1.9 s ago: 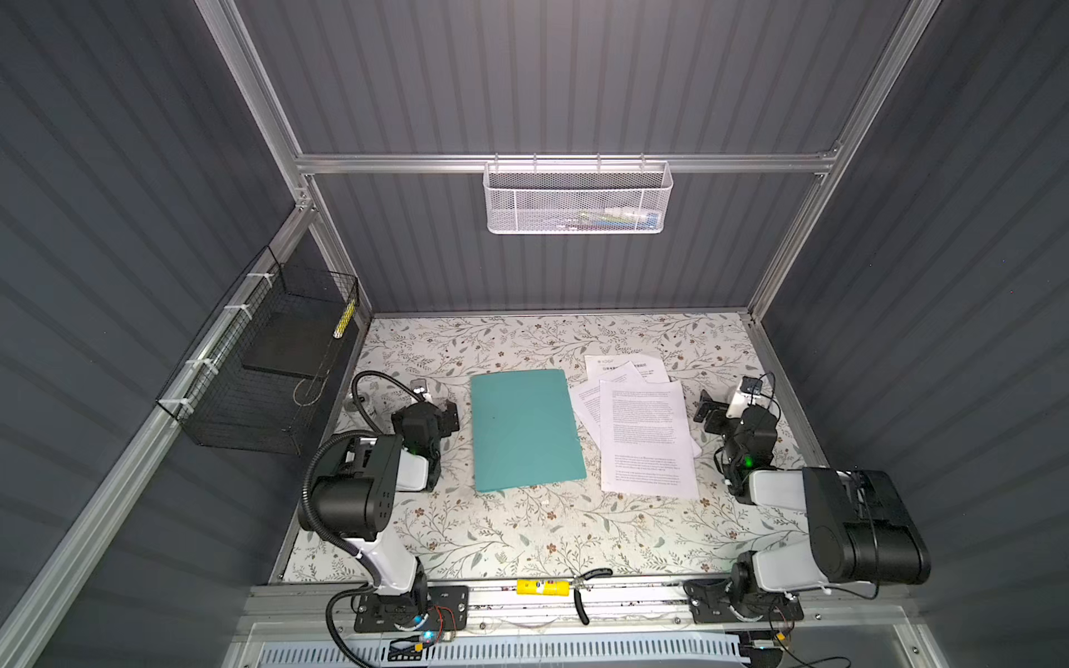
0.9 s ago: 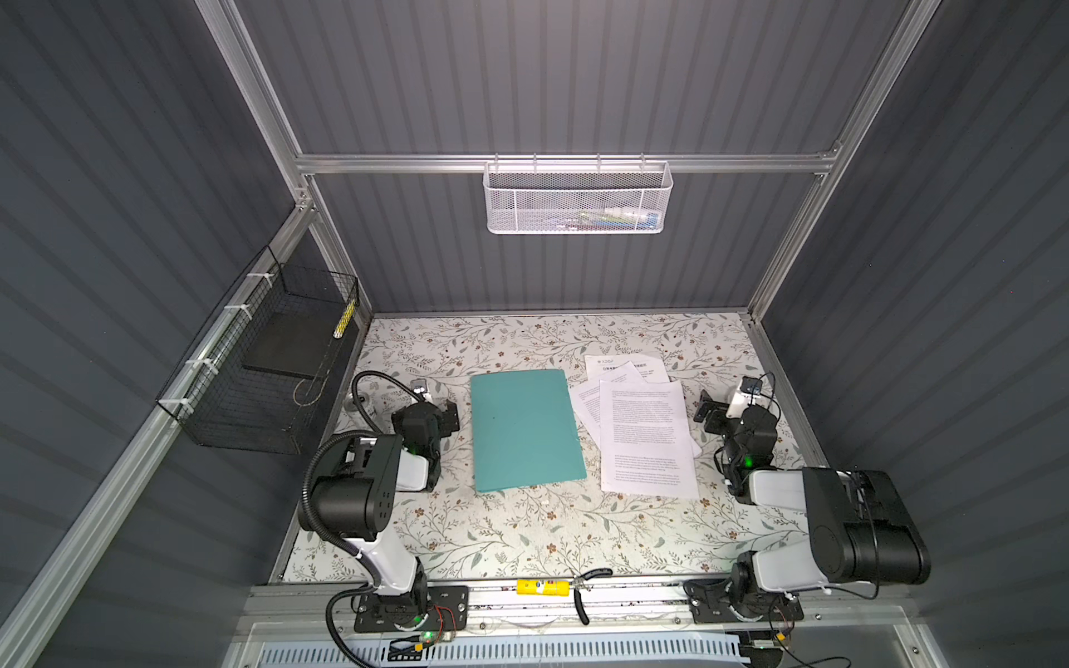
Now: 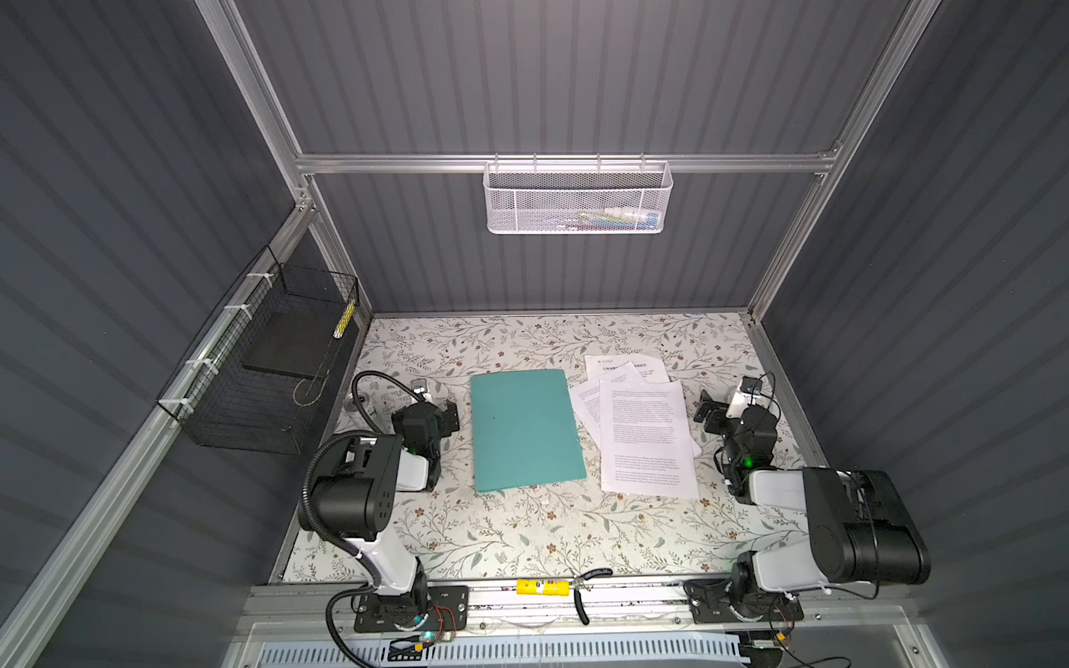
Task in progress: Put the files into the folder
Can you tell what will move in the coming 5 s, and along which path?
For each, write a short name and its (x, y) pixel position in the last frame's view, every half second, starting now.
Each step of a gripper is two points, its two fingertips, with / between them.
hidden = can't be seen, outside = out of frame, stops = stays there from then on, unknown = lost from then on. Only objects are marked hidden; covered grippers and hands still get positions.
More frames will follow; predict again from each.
robot's left gripper: (408, 408)/(447, 402) (408, 408)/(447, 402) (403, 379)/(444, 372) (442, 403)/(483, 390) (494, 452)/(529, 432) (497, 481)/(526, 457) (497, 492)/(524, 467) (493, 495)/(519, 472) (491, 495)/(512, 473) (488, 492)/(503, 471) (489, 485)/(502, 466)
robot's right gripper: (702, 392)/(743, 399) (701, 392)/(742, 399) (692, 377)/(735, 381) (656, 376)/(694, 382) (627, 402)/(655, 410) (606, 413)/(628, 422) (598, 419)/(620, 429) stops

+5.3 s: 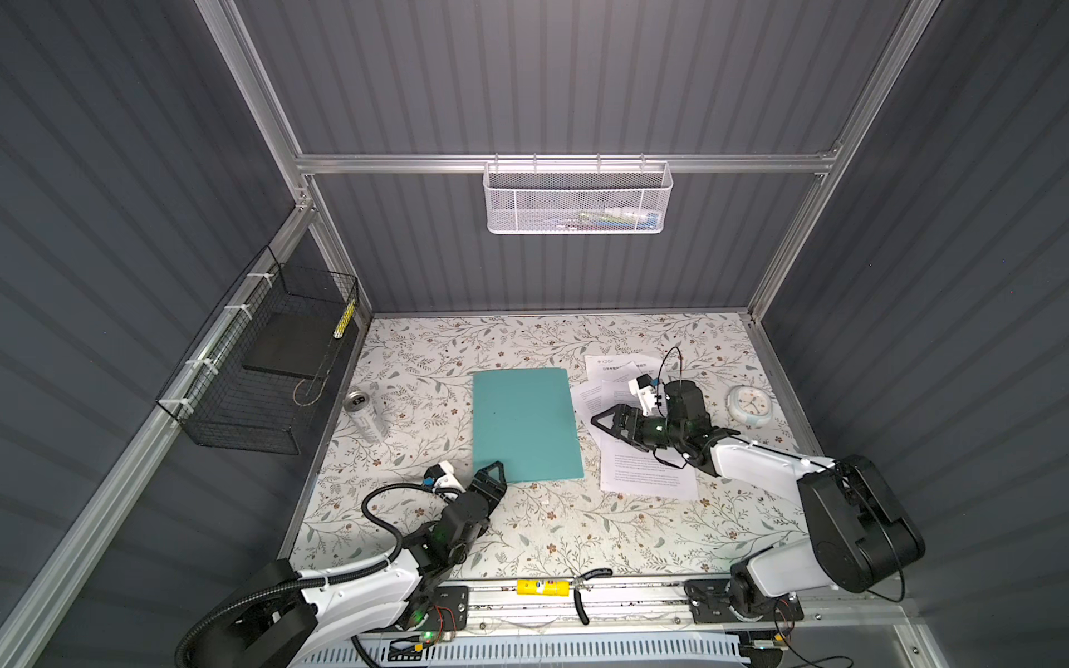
teal folder: (526, 424) (526, 422) (526, 419) (528, 413) (530, 409) (531, 407) (531, 407) (532, 407) (534, 403) (536, 401) (541, 395)
robot's left gripper: (487, 483)/(501, 464) (484, 478)/(498, 459) (480, 478)/(494, 458) (490, 470)/(502, 452) (497, 461)/(506, 445) (490, 460)/(500, 439) (479, 459)/(493, 439) (481, 458)/(495, 438) (486, 451)/(498, 432) (491, 442)/(502, 423) (497, 437)/(506, 421)

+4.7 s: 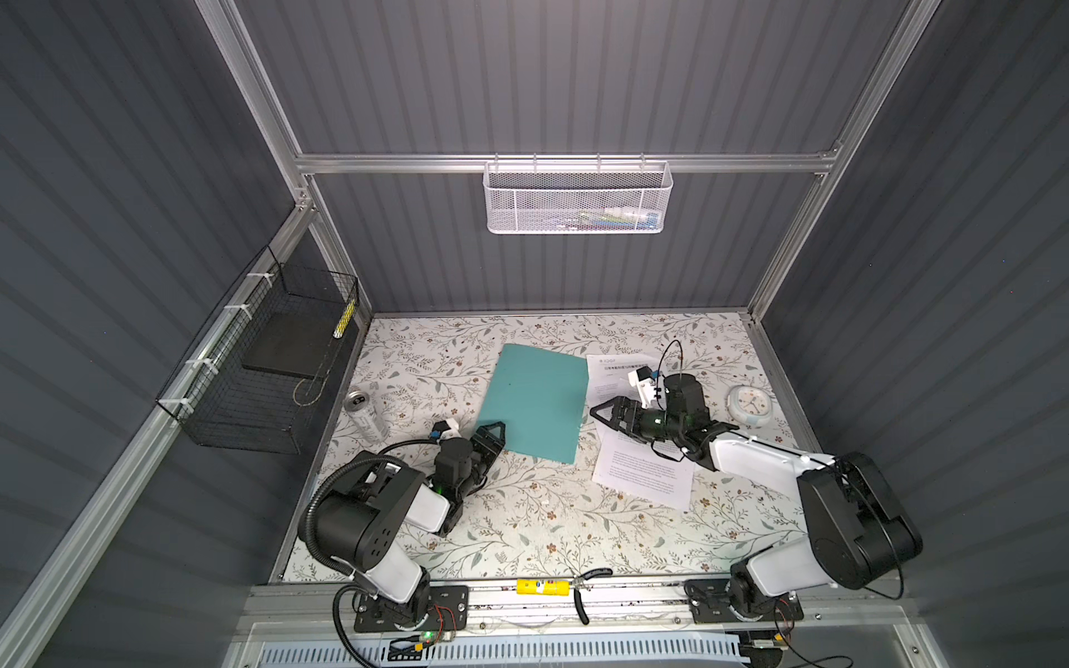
printed paper sheet: (638, 424) (641, 426) (643, 428) (644, 428) (652, 436) stops
robot's left gripper: (491, 443)/(502, 424) (502, 429)/(506, 419) (506, 412)/(506, 412) (506, 427)/(506, 426) (509, 431)/(509, 431) (507, 443)/(510, 433) (486, 413)/(525, 402) (508, 441)/(552, 457) (510, 437)/(545, 454) (525, 442)/(526, 443) (510, 428)/(510, 428)
robot's right gripper: (591, 412)/(610, 423) (593, 412)/(612, 422) (594, 412)/(613, 422) (582, 423)/(599, 434) (576, 433)/(589, 445) (574, 432)/(575, 432) (565, 406)/(565, 406) (553, 386)/(554, 387) (537, 409)/(538, 409) (536, 414)/(537, 414) (545, 374)/(557, 384)

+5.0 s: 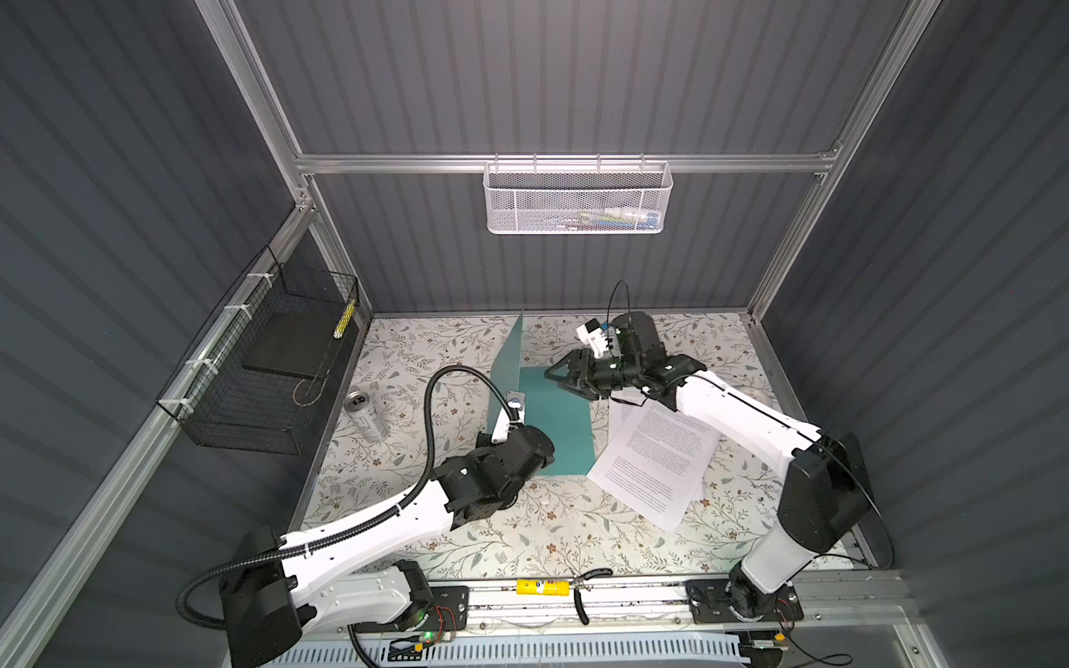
teal folder: (529, 407) (523, 416) (510, 424) (505, 431) (503, 434) (503, 434) (507, 435) (516, 437) (527, 438) stops
printed paper sheet: (655, 461) (659, 461) (660, 461) (660, 461) (660, 461) (660, 461) (663, 461) (670, 461) (679, 461) stops
printed paper sheet: (655, 439) (658, 439) (658, 439) (658, 439) (658, 439) (658, 439) (660, 439) (665, 439) (674, 440) stops
robot's left gripper: (510, 428)/(510, 428) (488, 431)/(489, 430) (428, 457)/(451, 447) (423, 440)/(459, 432) (490, 411)/(529, 410) (501, 423)/(531, 420) (499, 427)/(523, 422) (519, 425)/(538, 417) (533, 426)/(553, 418) (532, 405)/(562, 396) (532, 404)/(561, 396)
robot's right gripper: (545, 374)/(557, 384) (558, 385)/(568, 394) (498, 380)/(511, 385) (484, 401)/(498, 404) (625, 411)/(641, 417) (662, 432)/(682, 443) (686, 429)/(703, 442) (695, 431)/(711, 444) (708, 443)/(723, 460) (733, 446)/(749, 465) (731, 448)/(745, 464)

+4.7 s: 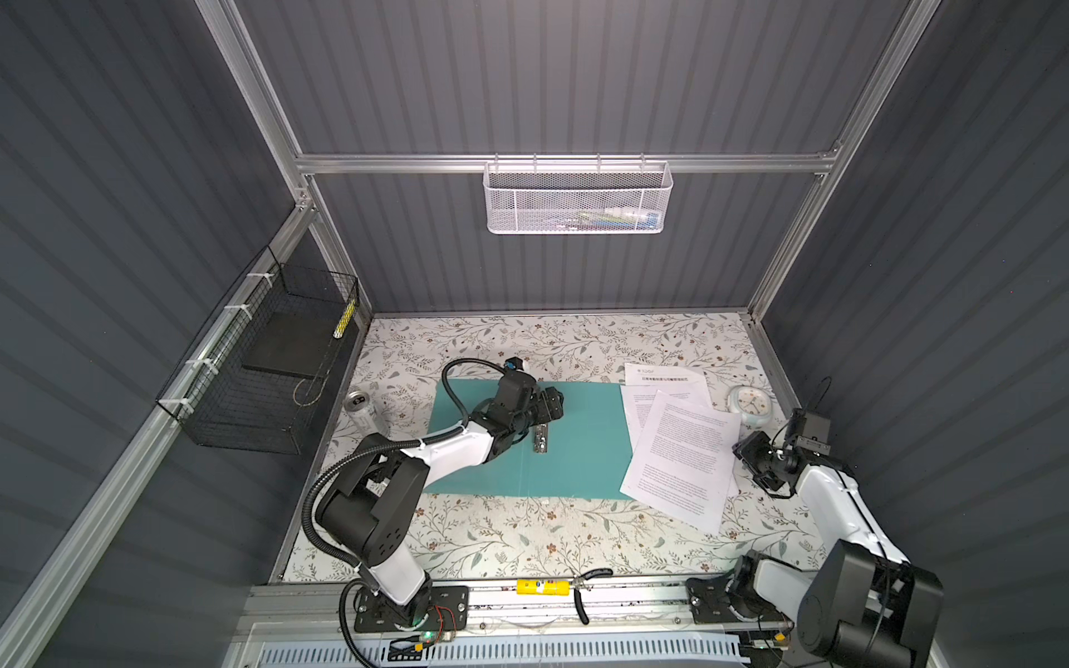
printed paper sheet: (683, 461) (683, 461) (683, 459) (681, 452) (674, 434) (638, 401) (582, 380) (536, 383) (514, 404) (507, 407) (495, 419)
robot's left gripper: (531, 404)/(561, 396) (532, 404)/(561, 396) (534, 406)/(562, 398) (534, 407)/(562, 399) (528, 399)/(557, 392) (499, 396)/(532, 388) (465, 396)/(502, 388) (457, 400)/(491, 389) (461, 400)/(494, 389) stops
robot's right gripper: (734, 447)/(749, 464) (728, 445)/(739, 460) (725, 445)/(730, 452) (731, 438)/(732, 439) (713, 408)/(713, 409) (653, 367)/(654, 368) (580, 334)/(581, 334) (554, 342)/(554, 343) (537, 365)/(538, 366) (531, 374)/(532, 374) (527, 383)/(528, 383)

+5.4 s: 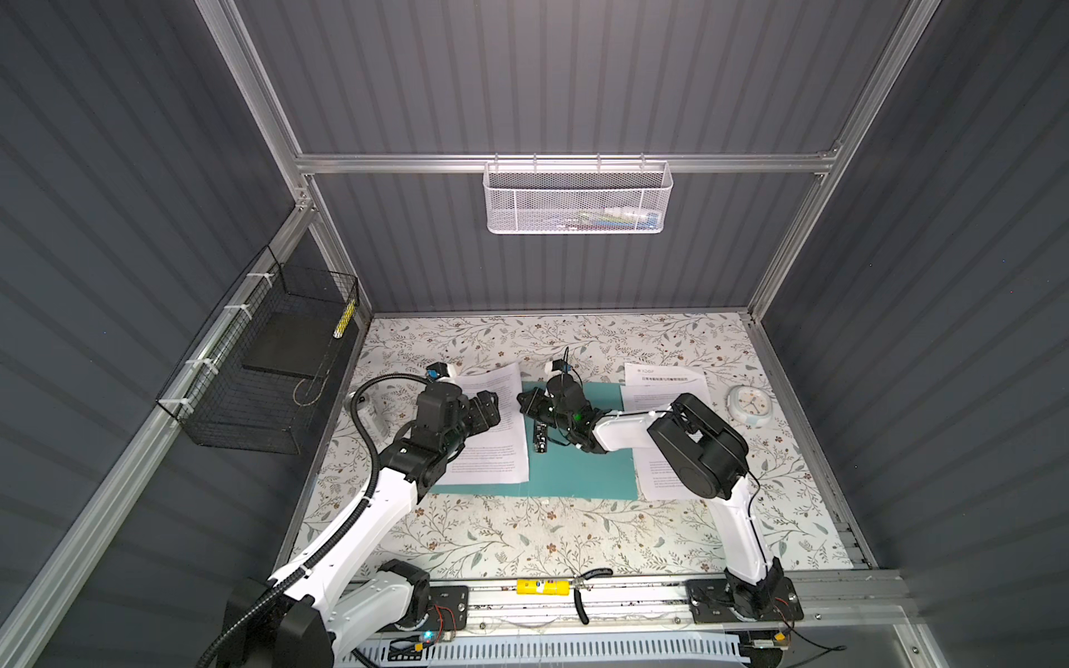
robot's left gripper: (464, 408)/(496, 397) (464, 410)/(495, 398) (463, 413)/(495, 401) (463, 414)/(494, 402) (463, 415)/(495, 403) (465, 406)/(497, 394) (481, 416)/(513, 404) (487, 432)/(515, 422) (491, 438)/(516, 430) (486, 449)/(510, 440) (478, 446)/(502, 437)
robot's right gripper: (517, 396)/(518, 397) (515, 399)/(516, 399) (509, 400)/(509, 401) (506, 407)/(507, 408) (504, 408)/(506, 409) (526, 397)/(538, 403) (547, 419)/(556, 422) (538, 437)/(546, 439) (535, 442)/(543, 444) stops

